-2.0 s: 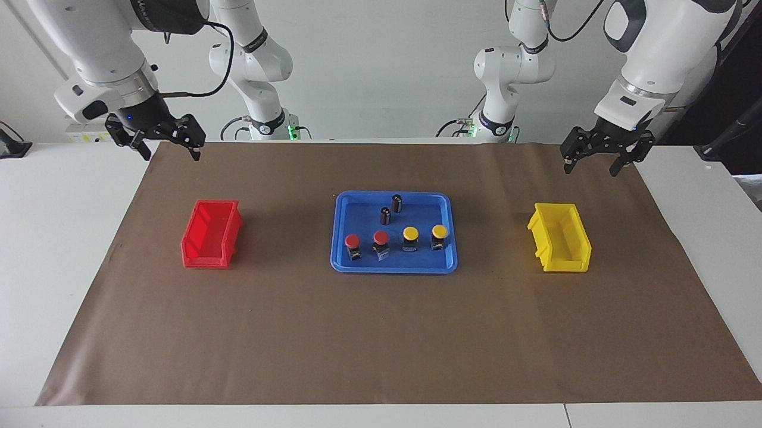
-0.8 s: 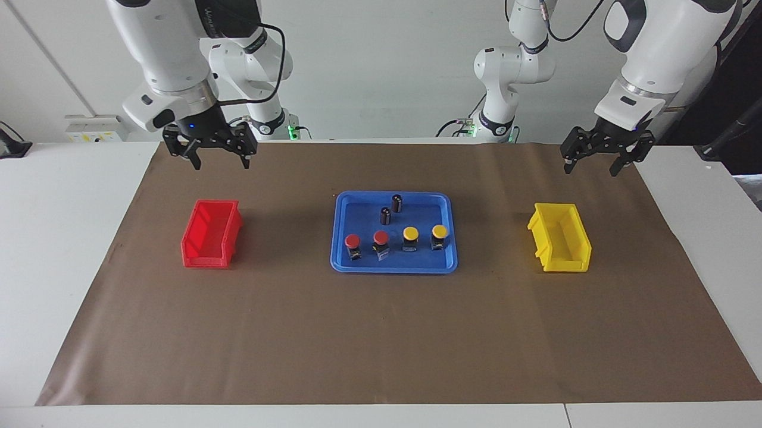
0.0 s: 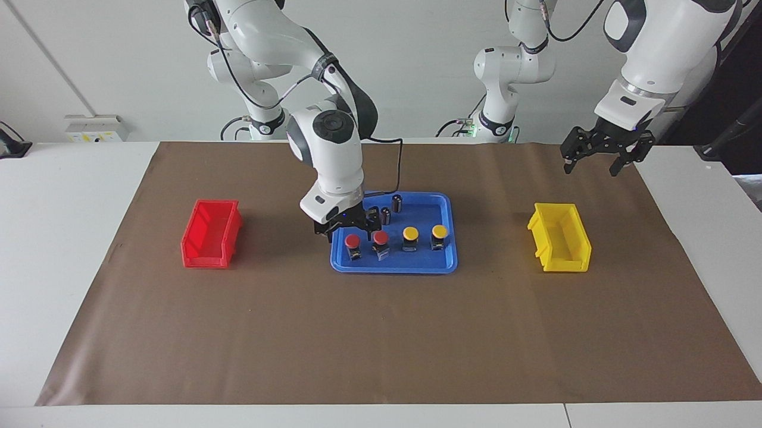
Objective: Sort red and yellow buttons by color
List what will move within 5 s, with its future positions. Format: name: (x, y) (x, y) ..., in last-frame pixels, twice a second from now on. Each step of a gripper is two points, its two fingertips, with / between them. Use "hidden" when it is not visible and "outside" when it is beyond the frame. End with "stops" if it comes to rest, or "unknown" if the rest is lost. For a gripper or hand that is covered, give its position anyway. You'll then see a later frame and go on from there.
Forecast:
red push button: (352, 246) (352, 246) (350, 246) (317, 240) (209, 221) (203, 222) (211, 222) stops
yellow push button: (438, 237) (438, 237) (438, 237) (438, 237) (438, 237) (438, 237) (438, 237) (439, 238) (447, 227) (528, 214) (562, 217)
robot's left gripper: (570, 171)/(613, 172) (569, 169)/(611, 171) (571, 167)/(613, 169) (512, 188)/(551, 186) (438, 226)/(467, 222) (431, 233)/(457, 230) (428, 233)/(454, 230) (433, 235)/(448, 232) (436, 229)/(449, 226) (528, 204)/(543, 202) (569, 214)/(584, 212)
robot's right gripper: (332, 241)/(367, 239) (341, 247)/(367, 245) (345, 247)/(362, 246) (311, 241)/(328, 240) (196, 222)/(213, 218) (192, 223)/(208, 220) (200, 222)/(218, 219) (178, 214)/(216, 208) (242, 215)/(279, 212) (291, 214)/(328, 214) (345, 229)/(380, 232)

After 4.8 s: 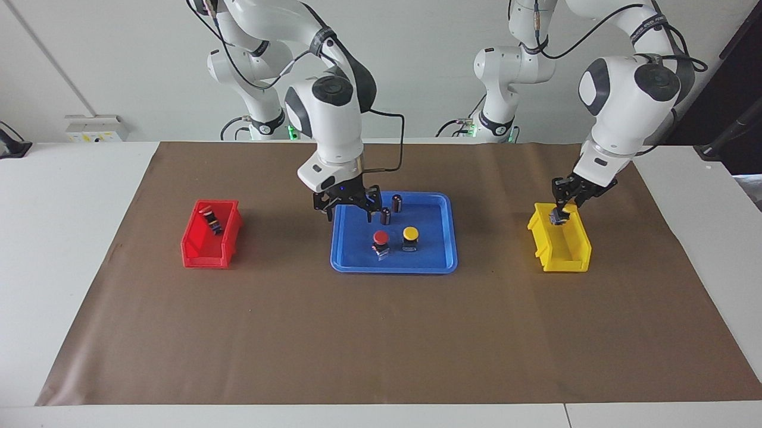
red push button: (381, 245) (381, 245) (381, 245) (377, 243) (304, 232) (203, 224) (198, 229) (206, 237) stops
yellow push button: (410, 239) (410, 239) (410, 239) (410, 239) (410, 239) (410, 239) (410, 239) (410, 239) (416, 236) (459, 233) (538, 241)
robot's left gripper: (559, 206)/(575, 205) (567, 221)/(581, 219) (556, 223)/(569, 221) (552, 224)/(576, 221) (575, 186)/(615, 182) (510, 209)/(548, 206) (409, 236)/(442, 231) (399, 240)/(429, 235) (408, 242)/(421, 239) (443, 230)/(458, 226) (556, 242)/(571, 240)
robot's right gripper: (328, 218)/(364, 219) (359, 238)/(393, 241) (364, 239)/(396, 241) (369, 241)/(386, 242) (306, 235)/(322, 235) (183, 223)/(199, 219) (185, 230)/(201, 226) (180, 230)/(209, 223) (144, 189)/(188, 183) (128, 159)/(174, 157) (120, 154)/(166, 154)

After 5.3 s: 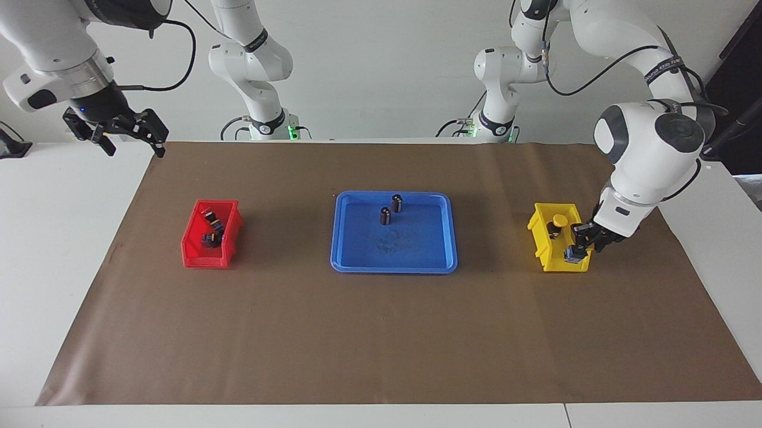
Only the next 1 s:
robot's left gripper: (582, 252)/(597, 250) (575, 248)/(590, 246) (569, 249)/(582, 247)

